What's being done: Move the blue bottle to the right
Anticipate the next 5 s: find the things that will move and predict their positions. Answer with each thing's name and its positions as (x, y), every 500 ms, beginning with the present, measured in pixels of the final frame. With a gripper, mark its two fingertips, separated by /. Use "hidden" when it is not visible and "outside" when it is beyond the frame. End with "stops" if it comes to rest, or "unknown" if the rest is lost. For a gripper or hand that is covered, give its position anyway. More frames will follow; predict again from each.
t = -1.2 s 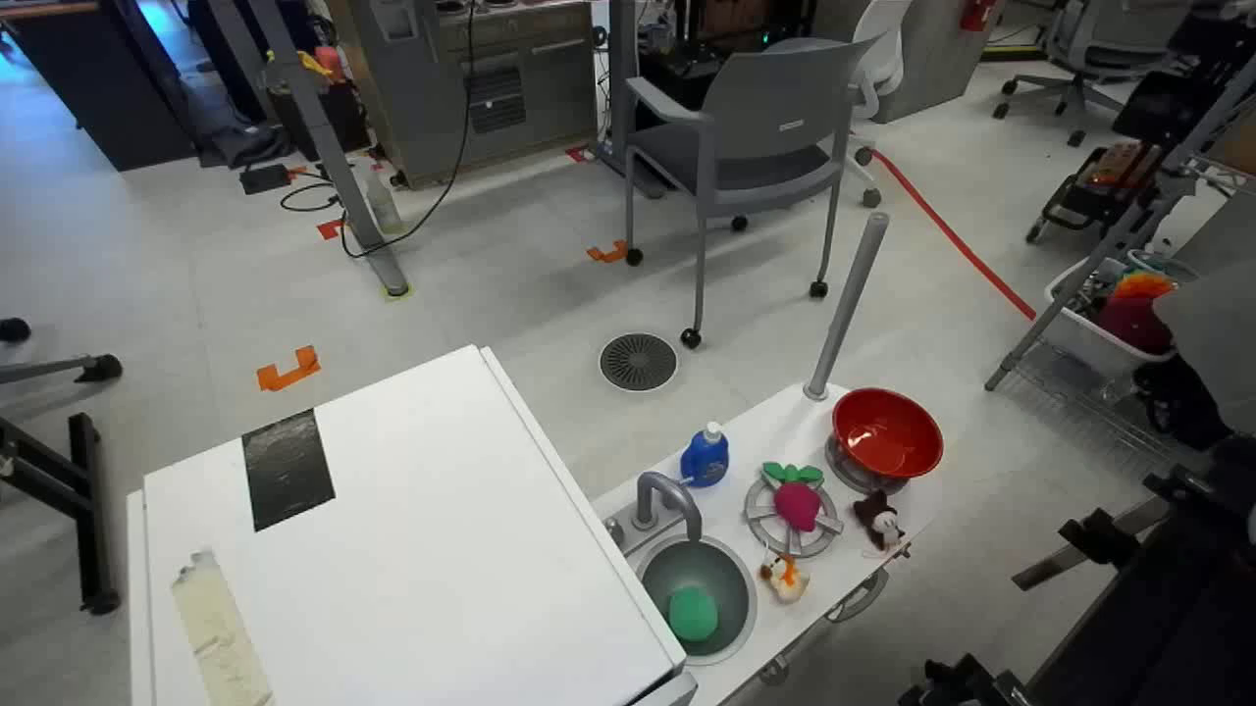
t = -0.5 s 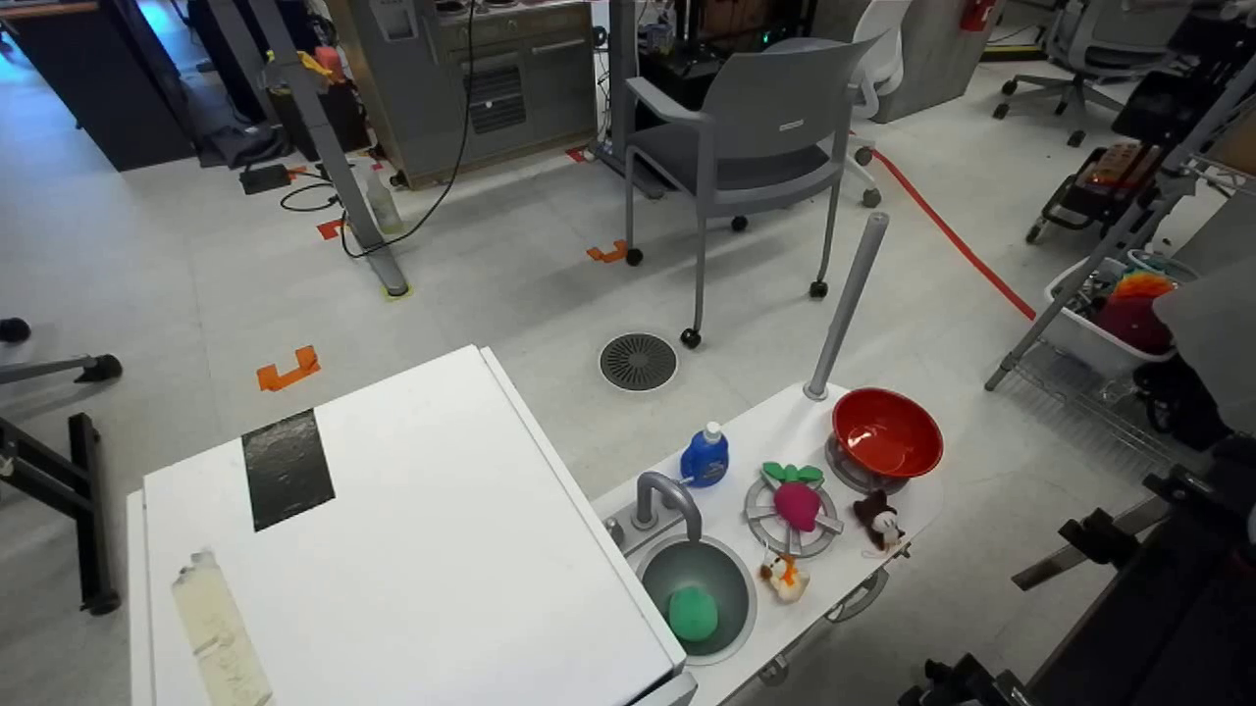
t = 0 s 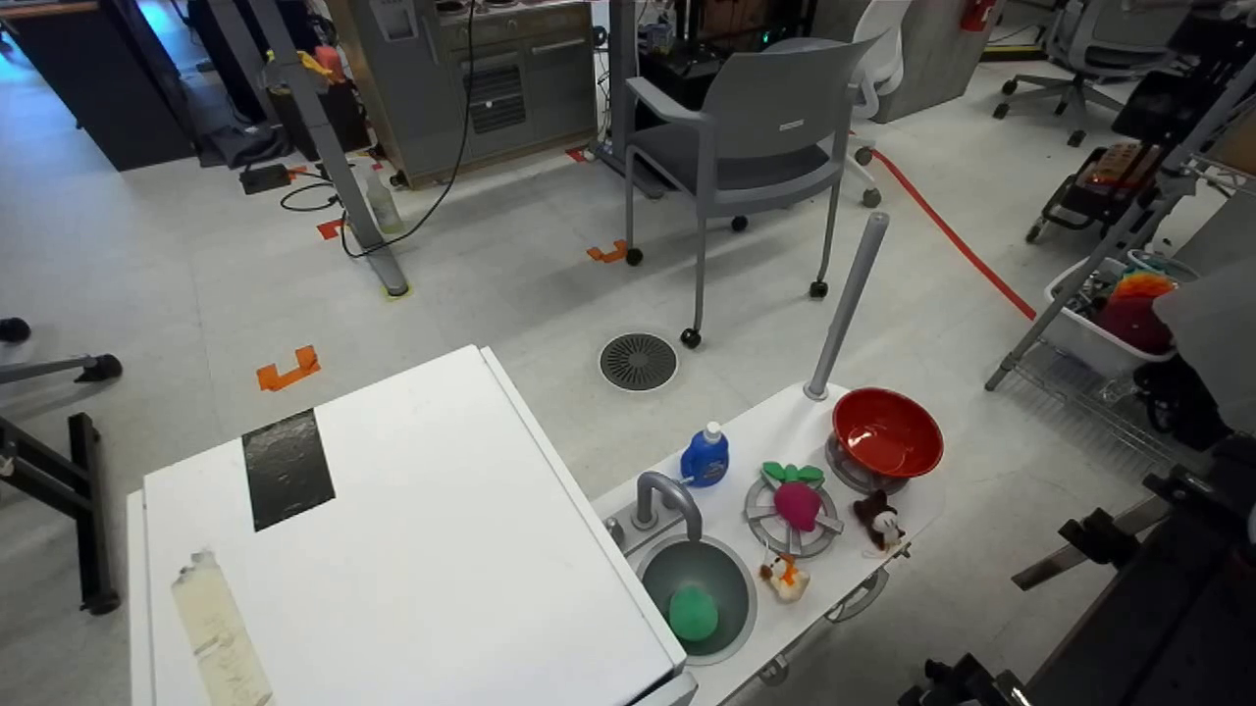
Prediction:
gripper: outside (1184, 322)/(1086, 350) (950, 369)/(875, 401) (857, 384)/(793, 408) (856, 386)/(792, 410) (850, 394)/(785, 416) (779, 407)/(715, 420) (756, 443)/(694, 455) (756, 423)/(694, 434) (763, 420)/(700, 425) (760, 430)/(705, 430)

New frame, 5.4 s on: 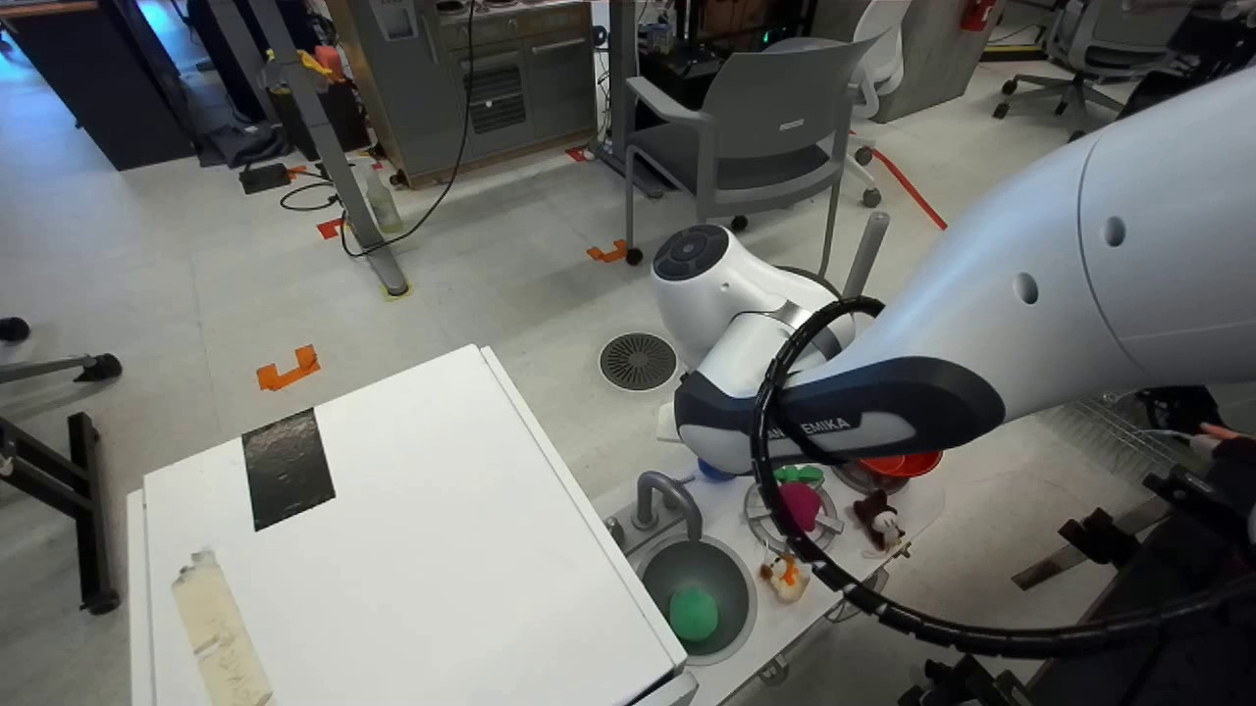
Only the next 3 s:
blue bottle: (718, 451) hidden (783, 435) (795, 434) (806, 438) stops
gripper: (758, 428)/(731, 426) (779, 431)/(764, 428) (790, 424)/(775, 419) (804, 415)/(790, 410) (820, 417)/(807, 411) (860, 432)/(825, 417) (856, 419)/(802, 396)

